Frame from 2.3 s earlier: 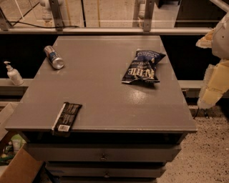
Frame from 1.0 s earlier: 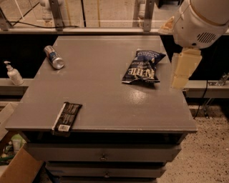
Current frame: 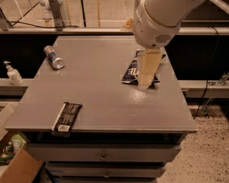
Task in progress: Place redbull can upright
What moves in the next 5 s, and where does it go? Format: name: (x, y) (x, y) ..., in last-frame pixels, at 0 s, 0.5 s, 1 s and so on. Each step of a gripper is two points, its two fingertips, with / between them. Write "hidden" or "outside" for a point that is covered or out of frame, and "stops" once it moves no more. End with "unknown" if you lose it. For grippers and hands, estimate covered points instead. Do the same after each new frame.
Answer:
robot gripper with yellow fingers: (122, 28)/(142, 89) (106, 34)/(134, 88) (84, 46)/(123, 85) (63, 49)/(109, 79) (50, 51)/(98, 76) (43, 52)/(93, 75) (42, 51)/(92, 68) (41, 49)/(90, 60) (42, 47)/(88, 54) (41, 48)/(86, 50) (38, 55)/(81, 50)

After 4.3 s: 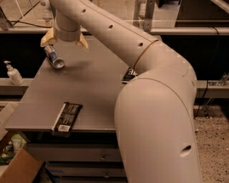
blue and silver Red Bull can: (54, 57) (54, 57) (54, 57) (54, 57) (54, 57) (54, 58) (53, 59) (56, 57) (56, 58) (56, 60) (60, 61)
robot gripper with yellow fingers: (42, 46)/(87, 50) (39, 53)/(83, 50) (35, 56)/(78, 49) (31, 58)/(72, 49) (29, 60)/(69, 49) (33, 60)/(65, 50) (44, 58)/(58, 53) (47, 56)/(62, 51) (47, 55)/(64, 52) (46, 57)/(64, 54) (49, 57)/(67, 54)

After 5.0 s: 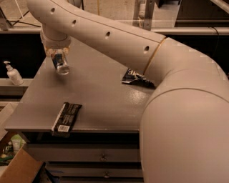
blue and silver Red Bull can: (60, 61) (64, 62) (67, 60) (69, 58) (70, 59) (72, 57) (69, 55) (65, 54) (65, 54) (68, 55) (71, 53)
robot gripper with yellow fingers: (49, 57)/(67, 54) (52, 56)/(69, 53) (55, 53)/(71, 49) (57, 50)/(72, 46) (57, 49)/(73, 45) (59, 48)/(73, 43) (55, 47)/(68, 41) (51, 46)/(63, 41) (52, 47)/(64, 41) (54, 48)/(66, 41) (57, 48)/(68, 39)

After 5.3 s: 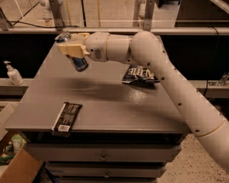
blue and silver Red Bull can: (72, 51) (79, 56) (83, 59) (85, 62) (86, 64) (89, 68) (93, 71) (93, 74) (93, 76) (93, 79) (95, 81)
robot gripper with yellow fingers: (58, 48)/(69, 38) (67, 54)/(78, 41) (71, 57)/(82, 44) (72, 59)/(83, 46) (74, 61)/(85, 48) (78, 65)/(89, 52) (82, 69)/(94, 55) (82, 72)/(94, 58) (82, 75)/(94, 61) (83, 78)/(93, 63) (84, 79)/(95, 64)

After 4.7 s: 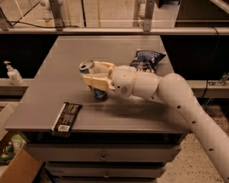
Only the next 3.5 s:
blue and silver Red Bull can: (93, 80) (95, 81) (96, 82) (97, 84) (99, 84) (100, 84) (103, 85) (102, 85)
robot gripper with yellow fingers: (83, 79)/(93, 64) (84, 79)/(95, 65) (84, 80)/(96, 66) (82, 86)/(98, 63) (82, 92)/(106, 57) (86, 89)/(114, 50) (96, 79)/(124, 37) (110, 70)/(136, 24)

